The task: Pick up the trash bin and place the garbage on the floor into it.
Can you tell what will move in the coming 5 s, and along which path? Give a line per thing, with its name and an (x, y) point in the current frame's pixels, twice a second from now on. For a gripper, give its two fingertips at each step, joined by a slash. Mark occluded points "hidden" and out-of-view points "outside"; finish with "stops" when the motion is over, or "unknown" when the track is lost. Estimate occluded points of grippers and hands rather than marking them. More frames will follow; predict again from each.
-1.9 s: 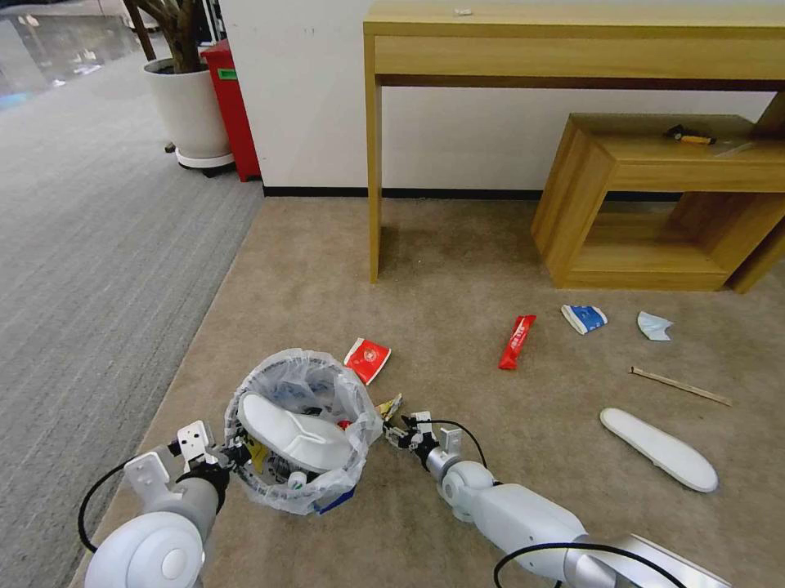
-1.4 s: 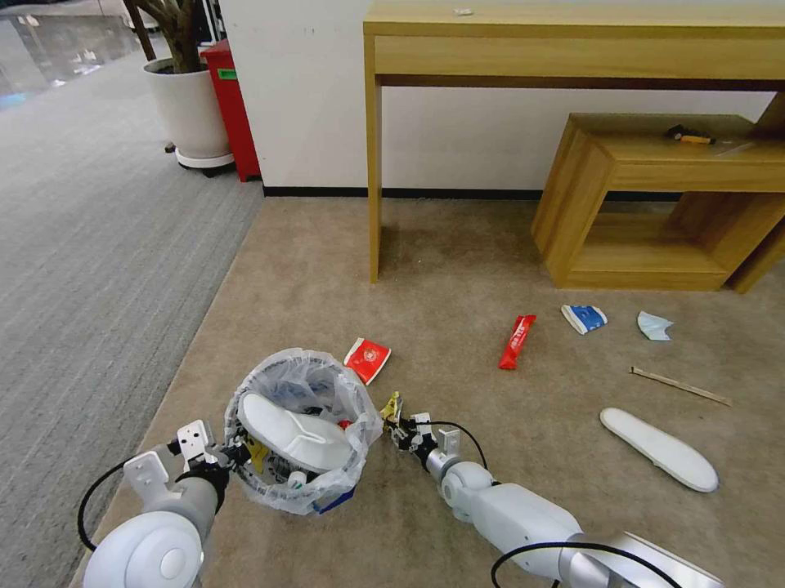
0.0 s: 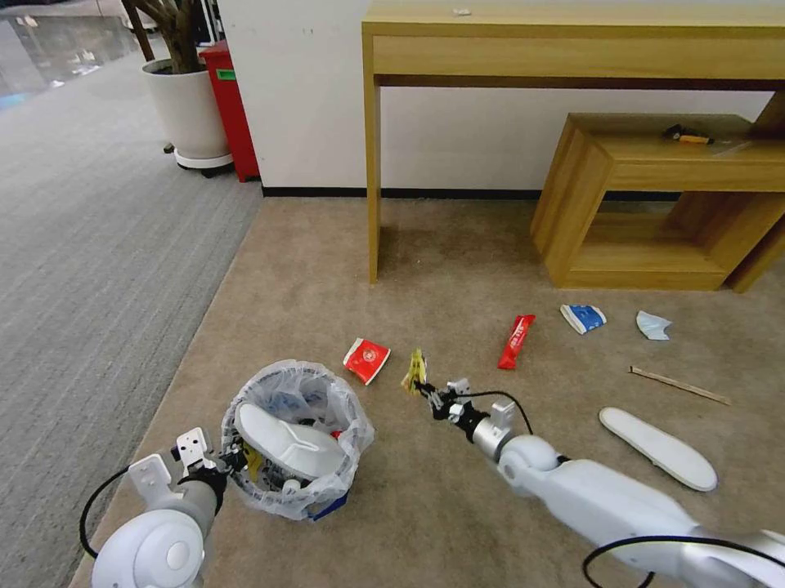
yellow wrapper: (415, 371) (402, 335) (372, 318) (311, 344) (303, 374) (312, 400) (320, 421) (325, 422) (329, 422) (333, 419) (336, 418)
robot's left gripper: (241, 443)/(242, 443) (243, 440)/(243, 440) (246, 441)/(246, 440) (244, 435)/(244, 434) (242, 432)/(243, 432) (237, 437)/(237, 436) (233, 442)/(234, 442) (240, 439)/(240, 439) (247, 435)/(247, 435) (253, 432)/(253, 432) (256, 431)/(256, 431)
robot's right gripper: (416, 386)/(416, 386) (414, 336)/(414, 337) (370, 328)/(370, 328) (309, 362)/(309, 363) (307, 386)/(306, 386) (314, 375)/(299, 391) (390, 292)/(352, 310) (533, 289)/(491, 301) (607, 326)/(559, 335) (636, 353)/(584, 364) (625, 350)/(574, 359)

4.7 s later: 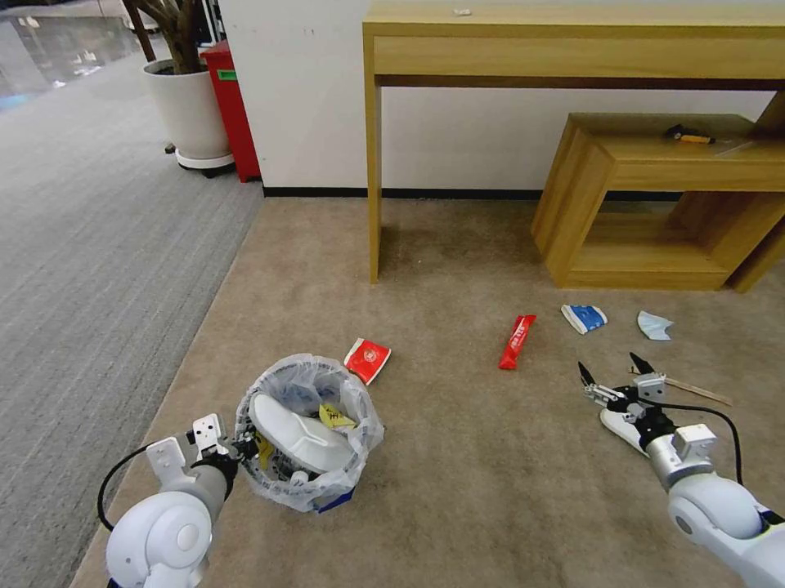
trash bin with plastic liner: (308, 432) (310, 432) (309, 434) (308, 434) (310, 436) (310, 434) (308, 429) (308, 422) (303, 419) (280, 417) (260, 415)
yellow wrapper: (335, 418) (336, 418) (336, 418) (335, 418) (336, 420) (335, 418) (335, 413) (334, 405) (331, 402) (309, 400) (290, 397)
crushed red paper cup: (367, 360) (367, 360) (374, 360) (381, 360) (381, 374) (382, 382) (383, 388) stops
white slipper: (660, 450) (660, 450) (669, 450) (678, 451) (691, 470) (697, 482) (702, 492) stops
robot's left gripper: (255, 431)/(255, 430) (256, 431)/(256, 431) (256, 432)/(256, 432) (255, 433)/(255, 433) (256, 436)/(256, 436) (259, 437)/(259, 437) (254, 431)/(254, 431) (256, 423)/(256, 423) (252, 419)/(252, 419) (224, 419)/(224, 419) (205, 420)/(205, 420)
robot's right gripper: (632, 355)/(580, 364) (618, 347)/(568, 357) (612, 349)/(563, 359) (607, 350)/(559, 361) (605, 349)/(557, 361) (575, 350)/(531, 361) (479, 365)/(444, 373) (455, 384)/(421, 398) (428, 380)/(397, 401) (407, 372)/(377, 395) (389, 371)/(362, 395)

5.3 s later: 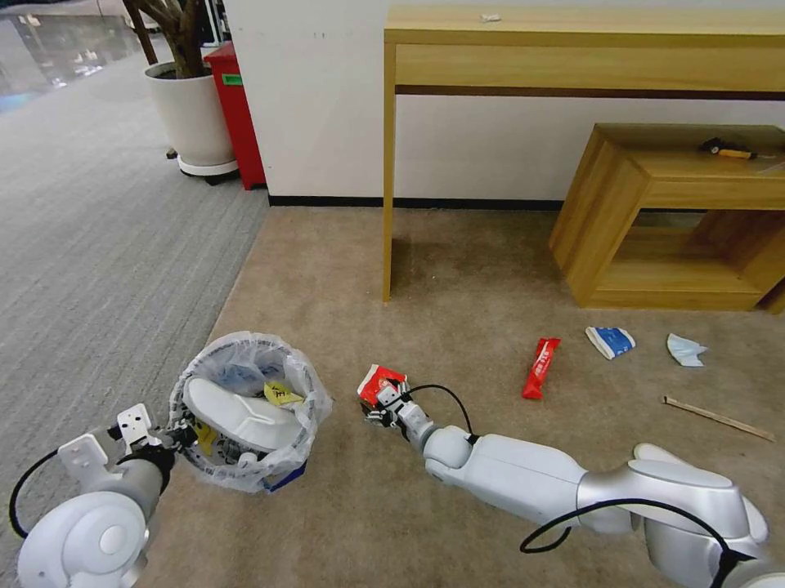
trash bin with plastic liner: (250, 413) (257, 408) (263, 402) (269, 399) (275, 397) (280, 397) (282, 396) (283, 398) (284, 402) (285, 407) (289, 409)
yellow wrapper: (281, 394) (288, 389) (295, 384) (302, 380) (307, 379) (312, 380) (314, 379) (314, 381) (314, 385) (313, 390) (318, 393)
crushed red paper cup: (381, 388) (382, 386) (383, 385) (384, 383) (385, 382) (385, 380) (385, 376) (387, 368) (390, 359) (397, 325) (406, 273)
robot's left gripper: (194, 417)/(194, 417) (201, 410)/(201, 410) (204, 405)/(205, 405) (213, 401)/(213, 401) (221, 399)/(221, 399) (224, 399)/(224, 399) (225, 399)/(225, 399) (227, 397)/(227, 397) (229, 402)/(229, 402) (232, 410)/(233, 410) (239, 410)/(239, 410)
robot's right gripper: (388, 380)/(363, 405) (401, 388)/(376, 413) (408, 390)/(385, 415) (410, 387)/(387, 413) (416, 379)/(396, 406) (413, 380)/(393, 405) (408, 368)/(389, 392) (404, 374)/(394, 386) (406, 380)/(405, 380) (401, 340)/(401, 340) (412, 293)/(412, 293)

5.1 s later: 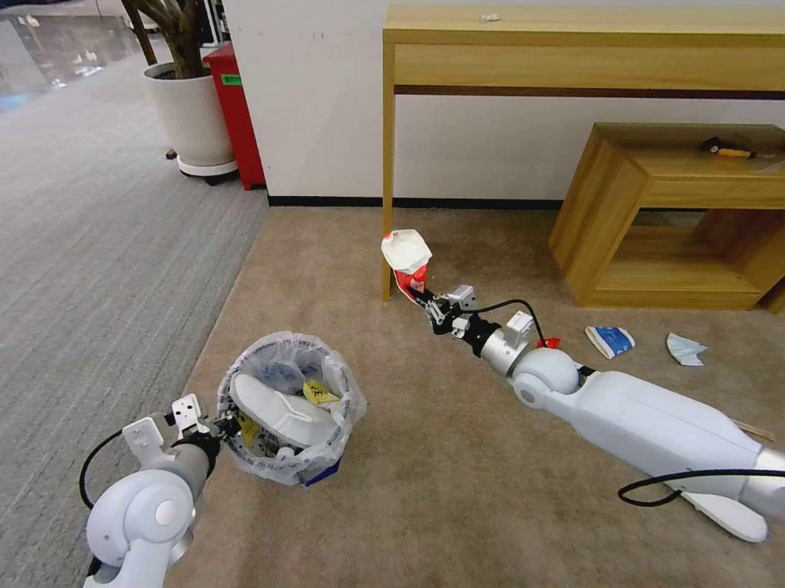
crushed red paper cup: (407, 262) (347, 271) (303, 307) (288, 336) (291, 353) (289, 372) (287, 391) (286, 410) stops
white slipper: (702, 492) (702, 492) (702, 492) (702, 492) (702, 492) (702, 492) (702, 492) (702, 492) (702, 492) (690, 492) (641, 491)
robot's left gripper: (238, 410)/(238, 410) (237, 408)/(238, 408) (230, 408)/(231, 408) (230, 407)/(230, 407) (228, 407)/(228, 407) (223, 409)/(223, 409) (222, 415)/(222, 415) stops
robot's right gripper: (410, 288)/(410, 289) (354, 301)/(353, 301) (305, 342)/(305, 343) (303, 373)/(303, 373) (303, 383)/(302, 383) (302, 374)/(286, 395) (332, 309)/(294, 339) (445, 265)/(404, 282) (548, 282)/(504, 295) (559, 290)/(519, 301) (554, 289)/(514, 301)

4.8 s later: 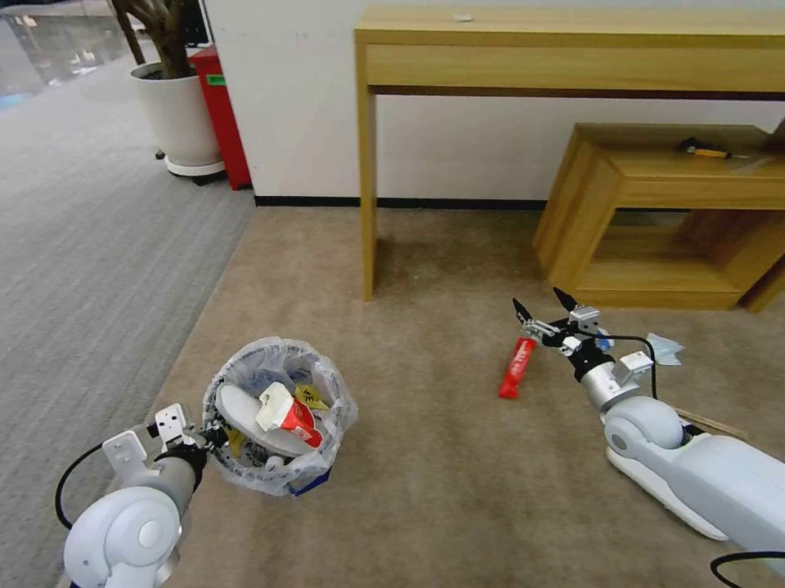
white slipper: (673, 491) (594, 490) (567, 490) (567, 490) (567, 490) (567, 490) (567, 490) (568, 489) (570, 487) (570, 483) (556, 441)
robot's left gripper: (224, 418)/(224, 418) (225, 420)/(226, 420) (226, 422)/(226, 422) (227, 423)/(227, 423) (233, 423)/(233, 423) (241, 427)/(241, 427) (244, 415)/(244, 415) (243, 414)/(243, 414) (238, 420)/(238, 420) stops
robot's right gripper: (556, 290)/(515, 301) (551, 291)/(510, 304) (550, 315)/(507, 334) (567, 366)/(524, 391) (583, 396)/(538, 422) (584, 442)/(543, 464) (580, 482)/(542, 507) (610, 494)/(574, 521) (616, 491)/(583, 517) (598, 486)/(585, 495) (576, 477)/(575, 478)

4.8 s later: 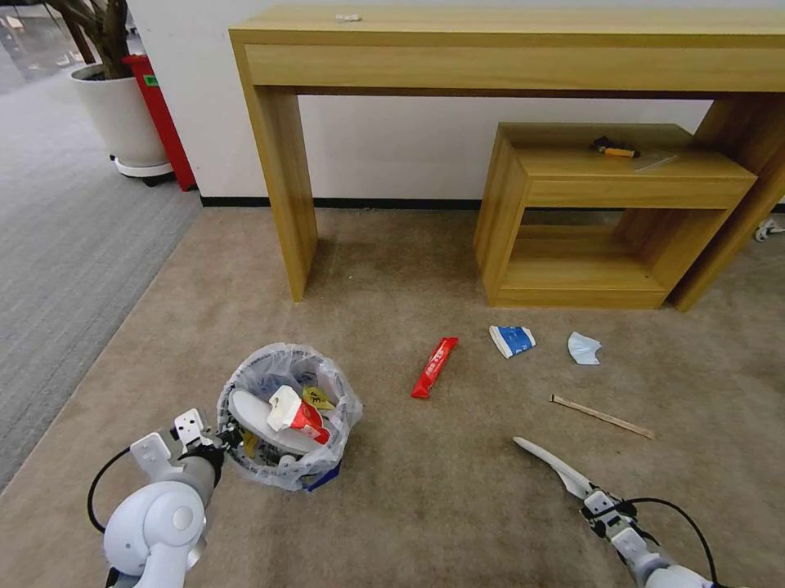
trash bin with plastic liner: (290, 418) (290, 418) (291, 418) (303, 420) (341, 419) (342, 412) (340, 407) (339, 404) (339, 403) (339, 399) (336, 393)
yellow wrapper: (316, 399) (316, 399) (319, 400) (330, 402) (364, 403) (365, 397) (365, 393) (364, 391) (363, 390) (363, 386) (361, 380)
crushed red paper cup: (297, 414) (297, 414) (299, 415) (310, 418) (346, 416) (347, 410) (346, 407) (346, 403) (346, 402) (345, 398) (341, 392)
white slipper: (568, 479) (537, 384) (506, 312) (456, 278) (410, 283) (357, 317) (353, 330) (351, 339) (351, 342) (348, 339) (346, 333)
robot's left gripper: (237, 423)/(238, 422) (238, 425)/(238, 425) (240, 422)/(240, 422) (253, 423)/(253, 423) (289, 416)/(289, 416) (291, 411)/(291, 411) (290, 407)/(290, 407) (289, 403)/(290, 403) (290, 401)/(291, 401) (290, 399)/(290, 399) (284, 392)/(284, 392)
robot's right gripper: (587, 485)/(586, 487) (541, 415)/(540, 415) (527, 312)/(527, 313) (468, 300)/(467, 301) (425, 309)/(425, 309) (377, 340)/(376, 341) (370, 352)/(369, 353) (378, 351)/(367, 359) (390, 333)/(358, 356) (393, 303)/(355, 326) (448, 283)/(408, 302)

